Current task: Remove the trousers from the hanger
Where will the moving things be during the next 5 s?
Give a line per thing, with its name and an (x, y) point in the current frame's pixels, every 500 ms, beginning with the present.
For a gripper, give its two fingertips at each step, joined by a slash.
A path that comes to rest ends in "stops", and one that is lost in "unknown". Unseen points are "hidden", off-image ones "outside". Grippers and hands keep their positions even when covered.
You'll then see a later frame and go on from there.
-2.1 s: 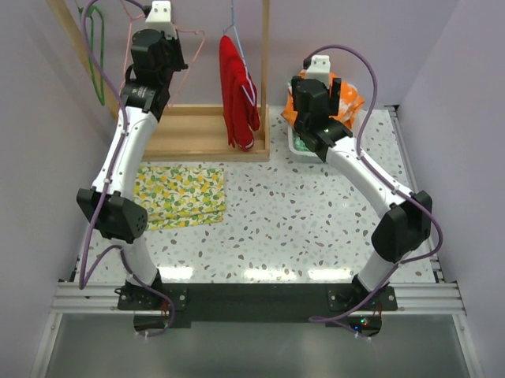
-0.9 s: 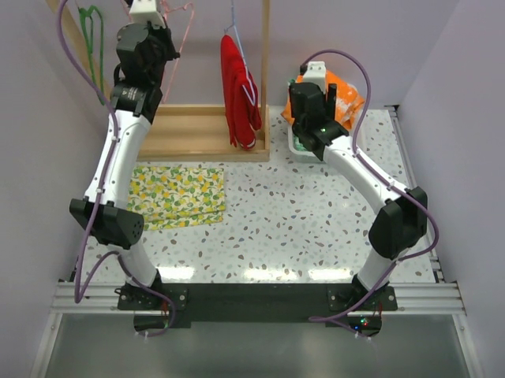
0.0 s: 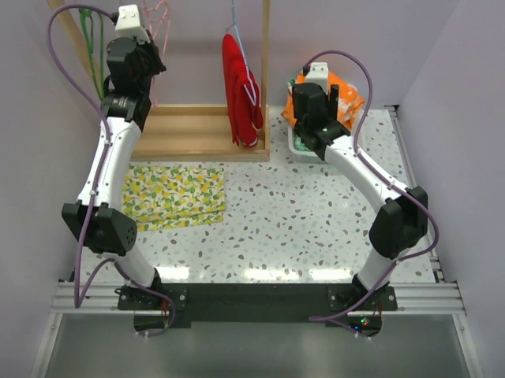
red trousers: (242, 93) (241, 94) (242, 94) (242, 94) (239, 94) (240, 94) (234, 93) (234, 84) (240, 85) (233, 108) (235, 101)
blue wire hanger: (241, 54) (240, 54) (240, 54) (241, 54) (239, 54) (246, 52) (243, 52) (239, 46) (235, 49) (229, 55) (234, 46)
robot's left gripper: (150, 48)/(156, 48) (138, 59)/(149, 58) (150, 42)/(163, 42) (209, 35)/(219, 36) (239, 43)/(247, 44) (245, 40)/(254, 40) (242, 41)/(259, 42) (250, 46)/(250, 46) (236, 48)/(236, 48) (226, 49)/(226, 49) (232, 42)/(232, 42)
robot's right gripper: (309, 103)/(331, 103) (306, 107)/(328, 107) (306, 109)/(328, 110) (308, 107)/(331, 109) (308, 113)/(331, 114) (310, 116)/(332, 117) (304, 117)/(326, 117) (305, 116)/(327, 116) (305, 119)/(326, 119) (301, 121)/(322, 122) (300, 124)/(321, 124)

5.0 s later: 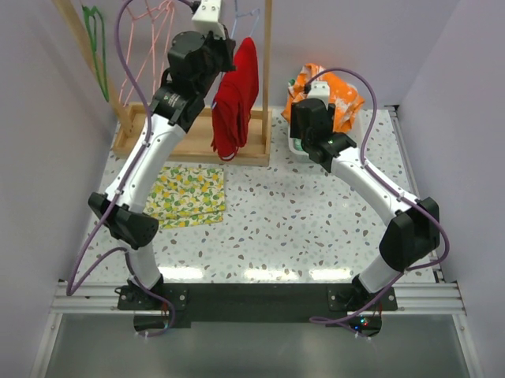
red trousers: (235, 100) (221, 104) (216, 123) (220, 140) (220, 142) (220, 138) (216, 137) (217, 142) (231, 159) (224, 146) (240, 126)
blue wire hanger: (234, 46) (218, 50) (211, 63) (214, 75) (214, 79) (207, 81) (200, 83) (200, 89) (208, 106) (206, 118) (204, 127)
robot's left gripper: (232, 40)/(232, 40) (217, 24)/(217, 24) (207, 49)/(207, 49) (214, 66)/(214, 66) (217, 72)/(217, 72) (204, 69)/(204, 69) (201, 74)/(201, 74) (197, 80)/(197, 80) (200, 101)/(200, 101) (202, 113)/(202, 113) (197, 126)/(197, 126)
robot's right gripper: (300, 124)/(321, 124) (284, 119)/(306, 112) (254, 138)/(276, 120) (217, 168)/(236, 144) (209, 158)/(229, 137) (216, 144)/(233, 129) (213, 134)/(215, 133) (215, 132)/(215, 131) (221, 125)/(222, 125) (228, 101)/(228, 100) (242, 85)/(242, 85)

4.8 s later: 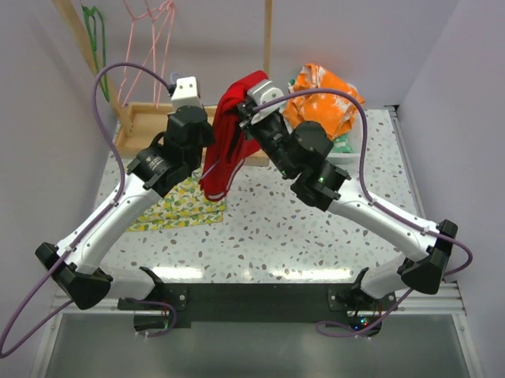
red trousers: (232, 134) (257, 110) (324, 104) (366, 124) (354, 128) (336, 116) (329, 113) stops
blue wire hanger: (204, 128) (204, 125) (198, 125) (192, 120) (191, 112) (198, 103) (201, 96) (190, 87) (196, 74) (215, 56) (209, 41)
robot's left gripper: (200, 122)/(200, 122) (193, 128)/(193, 128) (184, 126)/(184, 126) (183, 122)/(183, 122) (179, 110)/(179, 110) (192, 101)/(192, 101) (196, 94)/(196, 94) (188, 90)/(188, 90) (183, 72)/(183, 72) (209, 51)/(209, 51) (202, 35)/(202, 35)
robot's right gripper: (233, 93)/(233, 93) (277, 64)/(277, 63) (335, 51)/(336, 51) (392, 77)/(393, 77) (357, 81)/(358, 81) (336, 58)/(337, 58) (318, 75)/(319, 74) (292, 98)/(312, 94) (305, 98)/(329, 95) (305, 110)/(327, 107) (302, 116)/(324, 113)

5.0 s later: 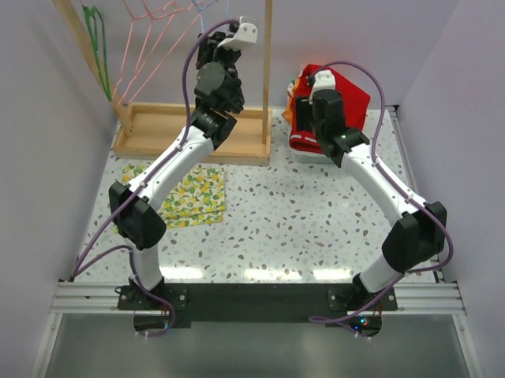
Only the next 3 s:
blue wire hanger: (208, 39) (217, 42) (221, 43) (219, 44) (210, 46) (204, 49) (211, 49)
robot's left gripper: (202, 35)/(202, 35) (206, 32)/(206, 32) (216, 43)/(216, 43) (188, 69)/(220, 76) (168, 113)/(203, 116) (154, 160)/(188, 162) (149, 176)/(182, 179)
robot's right gripper: (302, 116)/(324, 114) (300, 119)/(321, 116) (300, 120)/(321, 117) (298, 122)/(321, 119) (290, 142)/(314, 137) (327, 167)/(354, 166) (340, 191)/(368, 191)

